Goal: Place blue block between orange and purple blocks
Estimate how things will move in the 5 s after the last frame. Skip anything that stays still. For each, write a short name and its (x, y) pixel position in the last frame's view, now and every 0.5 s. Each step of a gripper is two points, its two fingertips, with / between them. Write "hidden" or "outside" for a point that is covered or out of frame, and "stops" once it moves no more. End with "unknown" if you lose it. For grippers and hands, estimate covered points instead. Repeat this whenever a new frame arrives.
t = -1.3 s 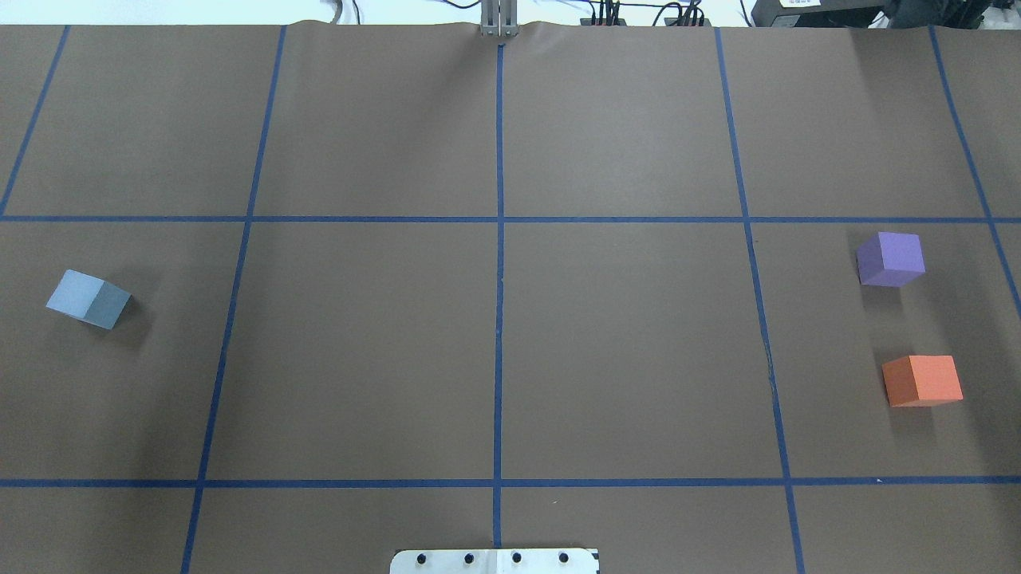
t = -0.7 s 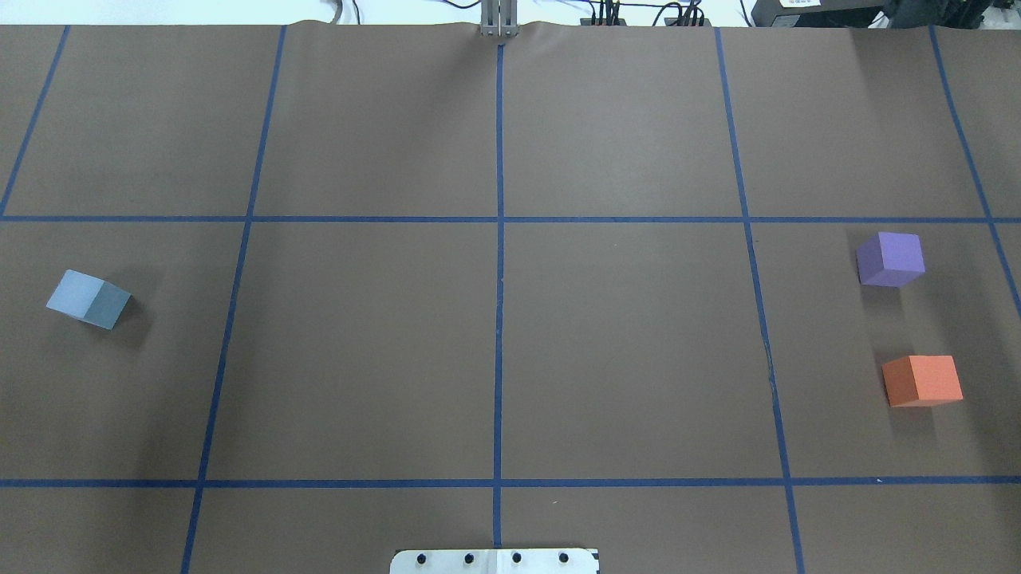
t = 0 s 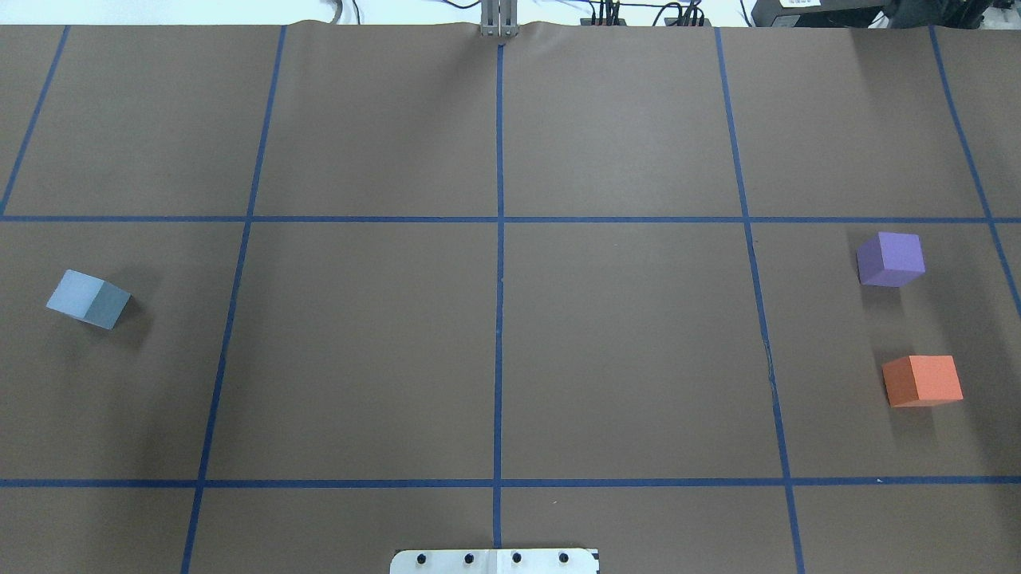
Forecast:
light blue block: (88, 300) (88, 300) (88, 300) (88, 300) (88, 300) (101, 290) (185, 267) (304, 257) (396, 273) (487, 288) (499, 290)
robot's left gripper: outside outside outside/(37, 274) (43, 278)/(92, 299) (61, 298)/(111, 317) (81, 300)/(114, 313) (153, 270)/(186, 280) (344, 271)/(382, 274) (475, 300)/(514, 299) (483, 302)/(521, 302) (469, 275)/(529, 277)

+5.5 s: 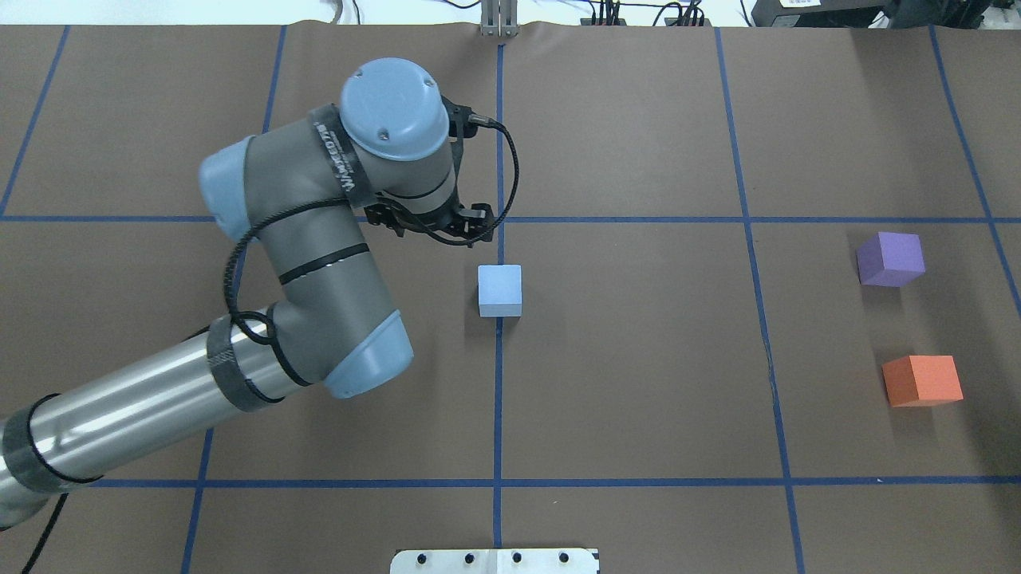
light blue block: (499, 290) (499, 290) (499, 290) (499, 290) (499, 290) (499, 290) (499, 290) (499, 290) (501, 290) (605, 259) (713, 226)
robot's left gripper: (409, 232)/(472, 241) (294, 213)/(359, 222) (134, 195)/(197, 213) outside outside outside outside stops
robot's right gripper: outside outside (878, 148)/(921, 143) (657, 201)/(716, 196) (538, 267)/(603, 260) (487, 295)/(549, 288) (476, 293)/(535, 287) (471, 293)/(529, 287) (481, 296)/(523, 291) (506, 268)/(545, 263) (653, 225)/(692, 218)

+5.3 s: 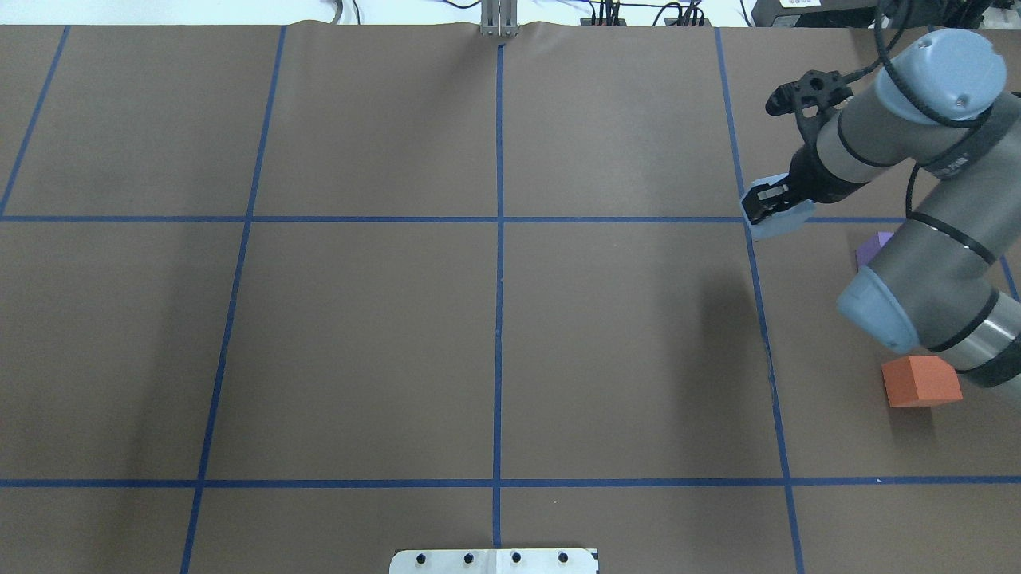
light blue block: (777, 207) (906, 239) (932, 268) (920, 285) (916, 303) (911, 311) (907, 315) stops
robot's right gripper: (751, 219)/(789, 208) (886, 254)/(925, 244) (908, 272)/(948, 268) (890, 294)/(929, 291) (888, 311)/(927, 307) (886, 320)/(925, 315) (882, 322)/(920, 318) (880, 323)/(919, 318) (874, 320)/(931, 313) (910, 286)/(970, 283) (1013, 265)/outside

